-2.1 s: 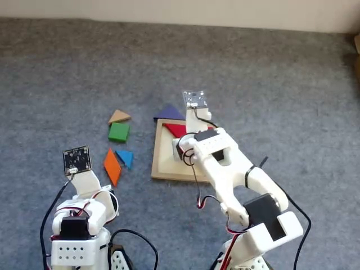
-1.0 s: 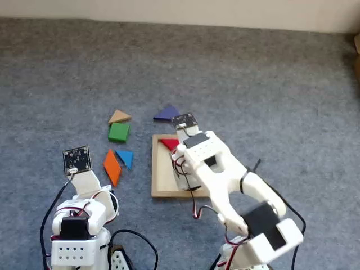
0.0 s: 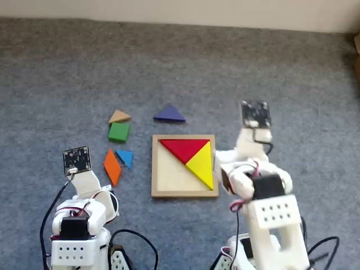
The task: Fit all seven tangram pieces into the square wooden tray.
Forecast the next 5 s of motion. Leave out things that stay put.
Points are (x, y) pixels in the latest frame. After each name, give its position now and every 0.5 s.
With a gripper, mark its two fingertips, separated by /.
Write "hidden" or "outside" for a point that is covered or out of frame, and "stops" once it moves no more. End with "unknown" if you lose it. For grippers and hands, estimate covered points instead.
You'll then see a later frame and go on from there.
left gripper: (93, 201)/(99, 200) (93, 201)/(99, 200) (93, 201)/(99, 200) (93, 201)/(99, 200) (93, 201)/(99, 200) (93, 201)/(99, 200) (99, 202)/(105, 201) (99, 194)/(105, 195) (93, 173)/(98, 176) (102, 158)/(111, 163) (109, 144)/(122, 150)
right gripper: (239, 168)/(245, 168) (243, 178)/(249, 178) (247, 188)/(252, 188) (249, 195)/(255, 195) (249, 197)/(255, 197) (249, 199)/(255, 199) stops

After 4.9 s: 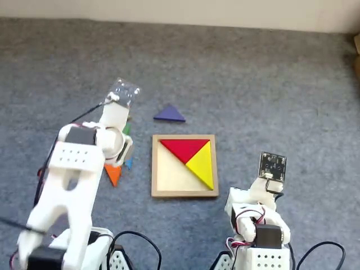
small tan triangle: (119, 116) hidden hidden hidden hidden hidden (121, 120) hidden hidden (186, 182) (186, 182)
green square: (119, 132) (119, 133) (119, 133) (119, 134) (120, 137) (120, 140) stops
left gripper: (109, 146)/(121, 152) (110, 135)/(123, 142) (111, 123)/(125, 132) (112, 117)/(126, 125) (115, 117)/(128, 125) (117, 118)/(129, 125) (129, 127)/(140, 134) (156, 147)/(165, 157) (176, 166)/(183, 176) (181, 174)/(189, 185) (179, 168)/(187, 180)

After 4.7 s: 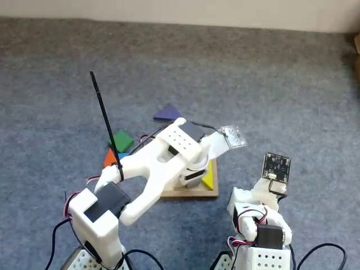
green square: (121, 141) (121, 141) hidden hidden hidden (121, 142) (121, 142) (121, 142) (143, 159) (163, 173) (167, 174)
left gripper: (184, 176)/(192, 188) (175, 163)/(184, 175) (128, 143)/(142, 155) (117, 143)/(136, 153) (115, 144)/(135, 155) (114, 140)/(131, 150) (114, 139)/(130, 149) (115, 138)/(130, 149) (137, 155)/(152, 167) (156, 169)/(171, 182) (160, 170)/(175, 182)

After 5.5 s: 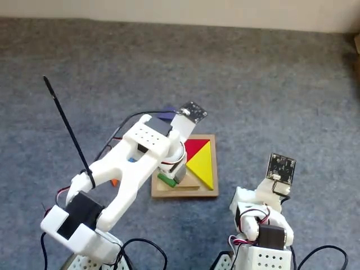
small tan triangle: (187, 183) (191, 184) (195, 184) (200, 185) stops
green square: (170, 176) (175, 176) (180, 177) (185, 177) stops
small blue triangle: (127, 159) hidden hidden hidden hidden hidden hidden hidden (128, 161) (129, 161) (134, 160)
left gripper: (164, 170)/(179, 182) (166, 171)/(181, 182) (169, 171)/(183, 182) (171, 171)/(186, 182) (160, 162)/(178, 172) (137, 161)/(157, 168) (125, 166)/(147, 166) (121, 166)/(143, 163) (119, 164)/(142, 161) (120, 163)/(140, 161) (127, 161)/(143, 161)

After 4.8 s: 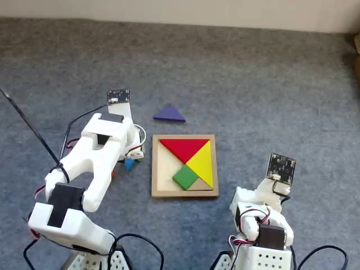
small blue triangle: (129, 160) (141, 159) (152, 159) (166, 165) (172, 167) (172, 167) (177, 163) stops
left gripper: (122, 161)/(138, 161) (134, 159)/(150, 161) (147, 158)/(162, 161) (159, 163)/(175, 165) (164, 161)/(180, 163) (161, 162)/(174, 164) (170, 168)/(178, 170) (173, 165)/(182, 168) (136, 155)/(147, 157) (100, 174)/(129, 174) (93, 181)/(127, 177)

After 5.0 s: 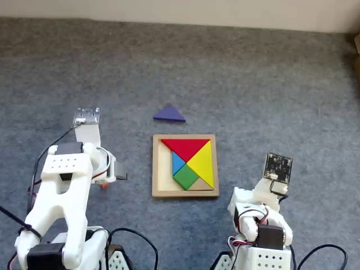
orange parallelogram: (106, 169) (106, 169) (104, 168) (102, 167) (102, 165) (103, 163) (105, 162) (108, 159) (113, 158) (125, 160) (126, 160)
left gripper: (93, 181)/(127, 177) (76, 181)/(108, 173) (83, 177)/(110, 174) (90, 173)/(113, 174) (93, 169)/(115, 170) (86, 165)/(110, 164) (86, 162)/(110, 161) (95, 160)/(116, 162) (105, 159)/(123, 163) (117, 159)/(135, 165) (121, 156)/(141, 164)

